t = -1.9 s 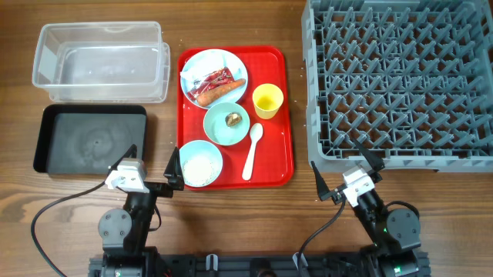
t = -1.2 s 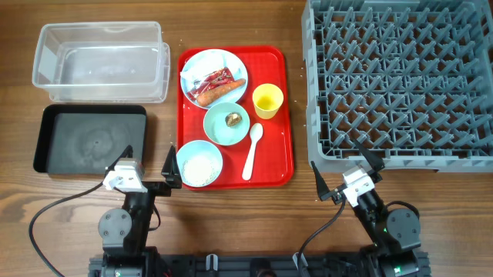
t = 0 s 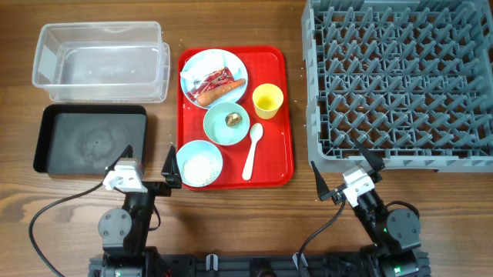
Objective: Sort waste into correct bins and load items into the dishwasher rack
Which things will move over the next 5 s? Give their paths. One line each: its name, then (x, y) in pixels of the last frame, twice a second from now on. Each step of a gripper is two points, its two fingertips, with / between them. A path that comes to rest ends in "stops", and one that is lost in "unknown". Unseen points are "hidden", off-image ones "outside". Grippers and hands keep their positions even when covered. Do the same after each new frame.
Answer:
robot's left gripper: (132, 147)/(171, 147) (132, 147)/(171, 147) (132, 147)/(171, 147) (132, 147)/(171, 147) (132, 147)/(171, 147) (132, 147)/(171, 147) (132, 147)/(171, 147) (134, 141)/(174, 145) (118, 112)/(164, 116) outside (120, 21)/(164, 32)
robot's right gripper: (313, 160)/(351, 138) (313, 160)/(351, 138) (313, 160)/(351, 138) (313, 160)/(351, 138) (313, 160)/(351, 138) (313, 160)/(351, 138) (313, 160)/(351, 138) (312, 161)/(349, 137) (333, 157)/(387, 131) (302, 56)/(347, 18) (254, 61)/(274, 39)

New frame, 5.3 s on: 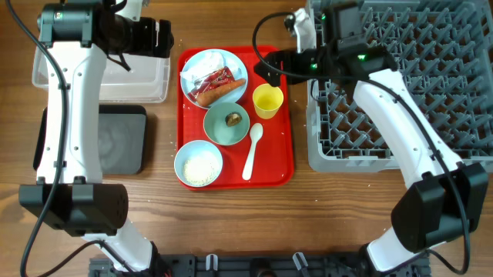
yellow cup: (267, 101) (267, 101) (268, 99) (268, 92) (265, 64) (262, 40) (291, 36) (351, 81) (370, 123) (357, 140) (357, 141)
robot's left gripper: (131, 37)/(173, 42) (205, 70)/(233, 73) (250, 88)/(267, 89) (257, 97)/(257, 97) (231, 40)/(231, 40) (259, 45)/(259, 45) (261, 48)/(262, 43) (224, 60)/(248, 56) (196, 68)/(228, 68) (194, 70)/(226, 70) (190, 75)/(221, 76)
robot's right gripper: (257, 69)/(285, 62) (289, 73)/(327, 72) (353, 52)/(397, 58) (353, 53)/(396, 58) (291, 50)/(315, 32) (267, 56)/(278, 35) (276, 49)/(284, 35) (361, 80)/(386, 85) (370, 125)/(398, 131) (349, 126)/(385, 132) (312, 82)/(348, 81)

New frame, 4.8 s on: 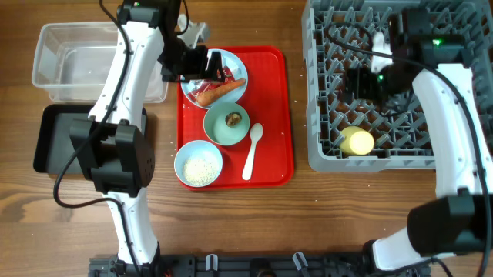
red wrapper: (211, 82) (211, 82) (214, 78) (200, 68) (121, 52) (113, 75) stops
crumpled white napkin: (203, 70) (203, 70) hidden hidden hidden (126, 59) stops
carrot: (220, 92) (220, 92) (220, 92) (220, 92) (220, 92) (220, 92) (220, 92) (213, 85) (204, 80) (163, 104) (122, 129)
robot's left gripper: (192, 80)/(224, 80) (194, 50)/(226, 64) (208, 75)/(217, 80) (204, 61)/(204, 61) (110, 43)/(130, 40) (132, 46)/(167, 47) (205, 72)/(228, 90) (207, 86)/(217, 93) (205, 78)/(208, 80) (105, 78)/(110, 77) (72, 134)/(77, 131)
robot's right gripper: (337, 95)/(373, 100) (311, 83)/(347, 82) (316, 85)/(352, 84) stops

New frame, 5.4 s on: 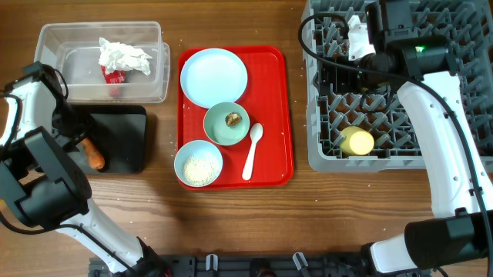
light blue plate: (214, 78) (214, 78) (215, 78) (219, 78) (232, 77) (267, 50) (350, 15) (422, 41) (407, 56) (401, 62) (401, 62)
robot's left gripper: (81, 149)/(95, 138) (57, 136)/(85, 115) (53, 100)/(92, 75) (71, 89)/(111, 69) (71, 89)/(111, 68) (70, 89)/(111, 68) (70, 89)/(111, 68) (70, 87)/(111, 67) (70, 87)/(110, 67) (70, 85)/(110, 65) (118, 84)/(158, 75)
robot's right gripper: (315, 81)/(353, 80) (268, 40)/(302, 35) (237, 71)/(264, 68) (251, 77)/(259, 76) (261, 79)/(261, 79) (288, 45)/(288, 45) (442, 3)/(442, 3) (468, 34)/(469, 34) (437, 42)/(445, 41) (403, 35)/(450, 34) (342, 28)/(381, 25)

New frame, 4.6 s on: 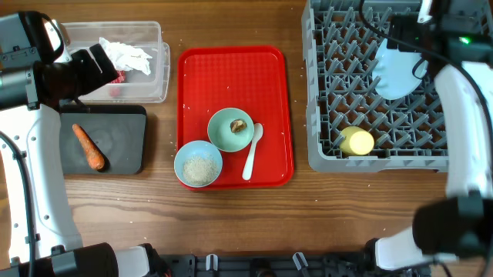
green bowl: (230, 130) (230, 130) (230, 130) (230, 130) (231, 129) (215, 121) (142, 115) (109, 117) (105, 117) (110, 121) (100, 131)
brown food scrap: (238, 125) (238, 125) hidden hidden hidden hidden (146, 115) hidden hidden hidden (111, 160)
robot's left gripper: (73, 85)/(113, 65) (133, 86)/(174, 81) (208, 113)/(238, 123) (244, 137)/(260, 148) (250, 146)/(250, 146) (246, 120)/(246, 120) (159, 108)/(159, 108) (112, 113)/(112, 113) (102, 111)/(102, 111) (103, 112)/(103, 112) (97, 118)/(97, 118)
robot's right gripper: (397, 26)/(445, 26) (338, 31)/(375, 28) (340, 35)/(378, 33) (342, 37)/(381, 36) (343, 40)/(383, 40) (346, 42)/(387, 42) (347, 44)/(388, 44) (347, 44)/(388, 44) (347, 44)/(388, 45) (347, 45)/(388, 45) (347, 51)/(387, 51)

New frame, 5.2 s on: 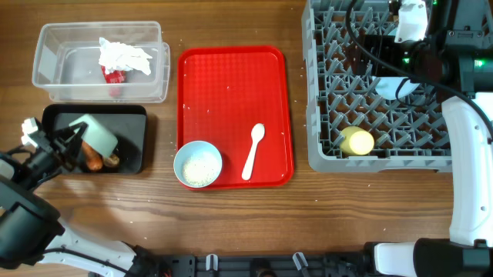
green bowl: (95, 135) (151, 109) (207, 84) (221, 84) (224, 90) (228, 95) (233, 93) (245, 80) hidden hidden (364, 20)
robot's left gripper: (87, 124)/(87, 124) (92, 86)/(92, 86) (231, 69)/(231, 69) (232, 96)/(247, 100) (144, 68)/(172, 57) (91, 85)/(118, 64) (91, 85)/(118, 64) stops
robot's right gripper: (347, 52)/(388, 52) (347, 51)/(388, 51) (348, 49)/(389, 48) (348, 48)/(389, 48) (306, 17)/(343, 18) (246, 75)/(269, 74) (253, 85)/(258, 85) (259, 87)/(259, 87) outside outside (370, 8)/(370, 8)

